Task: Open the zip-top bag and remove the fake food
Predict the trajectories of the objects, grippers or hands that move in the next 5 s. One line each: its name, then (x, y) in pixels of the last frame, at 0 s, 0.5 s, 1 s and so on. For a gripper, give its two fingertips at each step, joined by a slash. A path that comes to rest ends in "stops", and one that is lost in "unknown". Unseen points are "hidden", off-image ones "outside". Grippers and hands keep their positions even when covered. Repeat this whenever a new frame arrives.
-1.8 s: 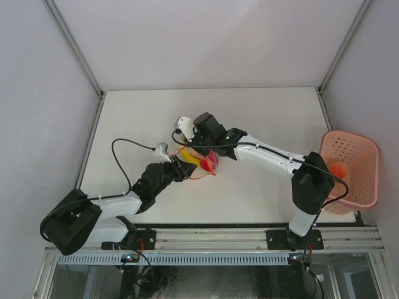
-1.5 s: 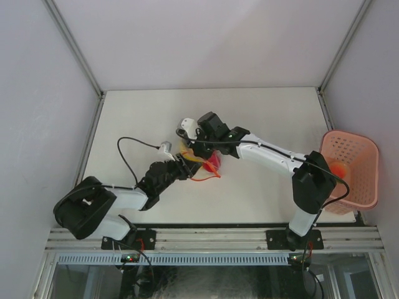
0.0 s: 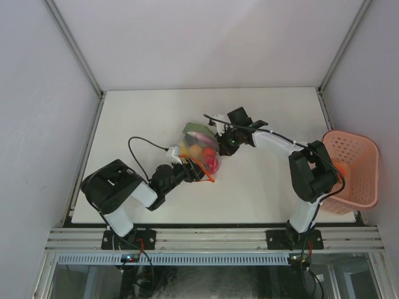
shiny red apple: (210, 165) (204, 173) (202, 175) (200, 176) (199, 176) (193, 177) (181, 176) (180, 177) (185, 172) (191, 168) (198, 170)
small red-orange pepper: (209, 153) (205, 158) stops
robot's left gripper: (200, 166)/(209, 166) (202, 166)/(212, 166) (200, 168)/(211, 168) (198, 173)/(210, 174) (199, 174)/(209, 174) (188, 176)/(200, 175) (175, 175)/(186, 173) (173, 178)/(184, 177) (180, 171)/(188, 171) (190, 166)/(194, 166) (198, 167)/(199, 167)
robot's right gripper: (220, 155)/(220, 154) (211, 167)/(211, 166) (213, 165)/(213, 165) (213, 165)/(213, 165) (212, 165)/(213, 165) (213, 163)/(213, 162) (211, 158)/(213, 155) (209, 156)/(211, 151) (210, 156)/(210, 148) (217, 175)/(213, 158) (218, 178)/(212, 156)

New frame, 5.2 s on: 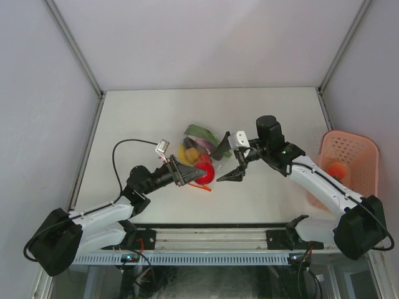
shiny red apple: (203, 173) (208, 174) (209, 175) (218, 171) (239, 156) (273, 140) (320, 128) (347, 129) (348, 139) (342, 147) (337, 151)
robot's left gripper: (204, 171)/(206, 171) (210, 173)/(210, 172) (210, 172)/(210, 172) (203, 170)/(204, 172) (179, 159)/(191, 165) (156, 150)/(175, 160) (147, 152)/(167, 160) stops
robot's right gripper: (216, 180)/(209, 157) (208, 188)/(200, 165) (206, 187)/(200, 167) (215, 185)/(208, 166) (233, 172)/(230, 150) (266, 147)/(275, 127) (307, 132)/(325, 120) (338, 131)/(358, 123) (336, 141)/(356, 135) (331, 156)/(348, 151) (327, 156)/(344, 151)

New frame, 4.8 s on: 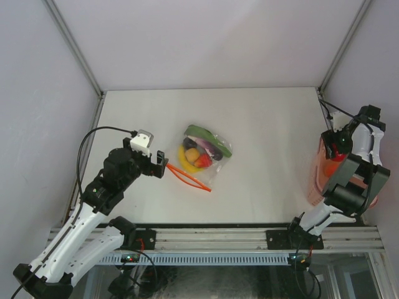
shiny red apple: (338, 152) (336, 155) (334, 162) (339, 161) (340, 161) hidden hidden hidden (340, 161) stops
orange peach: (334, 169) hidden hidden hidden (339, 179) hidden hidden hidden hidden (340, 180) (340, 180)
robot's left gripper: (146, 150)/(167, 159) (146, 150)/(166, 159) (146, 150)/(167, 159) (146, 150)/(167, 159) (146, 150)/(167, 159) (146, 150)/(166, 159) (153, 152)/(172, 159) (174, 163)/(183, 164) (177, 176)/(184, 173) (169, 180)/(176, 177) (168, 186)/(175, 182)
robot's right gripper: (328, 157)/(344, 152) (326, 157)/(346, 150) (325, 157)/(347, 150) (326, 155)/(348, 148) (330, 148)/(354, 140) (318, 132)/(341, 119) (271, 114)/(290, 96) (229, 131)/(236, 113) (198, 157)/(206, 138) (187, 167)/(196, 150) (187, 167)/(196, 151)

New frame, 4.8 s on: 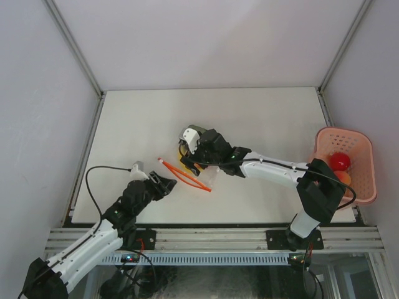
yellow banana: (186, 161) (186, 161) (186, 161) (186, 161) hidden (181, 171) (181, 171) (182, 168) (182, 169) (179, 172) (177, 177)
robot's left gripper: (168, 185)/(175, 181) (169, 184)/(175, 180) (173, 181)/(177, 178) (175, 180)/(179, 177) (177, 179)/(180, 177) (177, 179)/(183, 175) (177, 177)/(184, 171) (182, 171)/(186, 165) (178, 171)/(182, 167) (172, 174)/(177, 171) (172, 180)/(176, 177)
robot's right gripper: (187, 167)/(196, 151) (186, 168)/(195, 153) (184, 178)/(191, 164) (188, 174)/(189, 173) (186, 170)/(186, 170) (184, 173)/(184, 173) (184, 174)/(184, 174) (185, 171)/(185, 171) (187, 169)/(187, 168) stops

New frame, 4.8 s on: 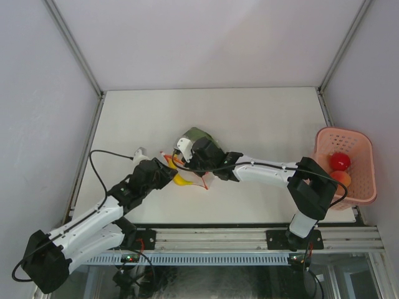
yellow banana: (176, 174) (177, 180) (177, 185) (179, 187) (188, 167) (198, 153) (210, 152) (218, 152) (224, 151) (261, 152) (306, 153)
robot's left gripper: (171, 175)/(176, 171) (172, 186)/(176, 182) (171, 194)/(175, 191) (174, 193)/(178, 190) (183, 172)/(186, 170) (192, 155)/(194, 155) (207, 156)/(209, 156) (215, 156)/(218, 156) (210, 154)/(217, 158) (184, 164)/(191, 173) (174, 176)/(187, 182)
robot's right gripper: (190, 167)/(190, 167) (189, 168)/(190, 167) (190, 167)/(191, 166) (195, 161)/(199, 151) (214, 158)/(215, 141) (219, 156)/(219, 139) (214, 152)/(217, 140) (209, 147)/(212, 143) (213, 143)/(215, 141) (247, 129)/(250, 124) (331, 128)/(339, 126)

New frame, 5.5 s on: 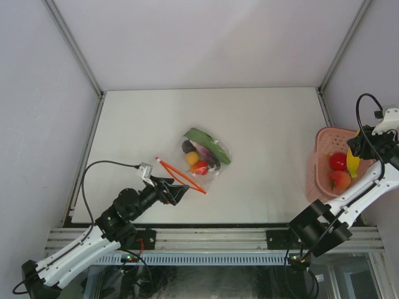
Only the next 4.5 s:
yellow banana: (353, 155) (342, 160) (331, 166) (325, 172) (324, 173) hidden hidden (324, 173) stops
robot's left gripper: (174, 179)/(188, 185) (174, 179)/(187, 184) (173, 179)/(187, 183) (172, 179)/(186, 183) (169, 182)/(182, 183) (172, 181)/(181, 181) (175, 181)/(179, 181) (176, 185)/(179, 185) (178, 187)/(179, 187) (179, 186)/(180, 186)
robot's right gripper: (349, 141)/(358, 140) (328, 150)/(335, 150) (324, 158)/(331, 157) (319, 160)/(333, 160) (321, 145)/(337, 141) (253, 146)/(259, 133) (225, 167)/(221, 152) (219, 170)/(214, 156) (214, 173)/(209, 161) (207, 171)/(205, 164)

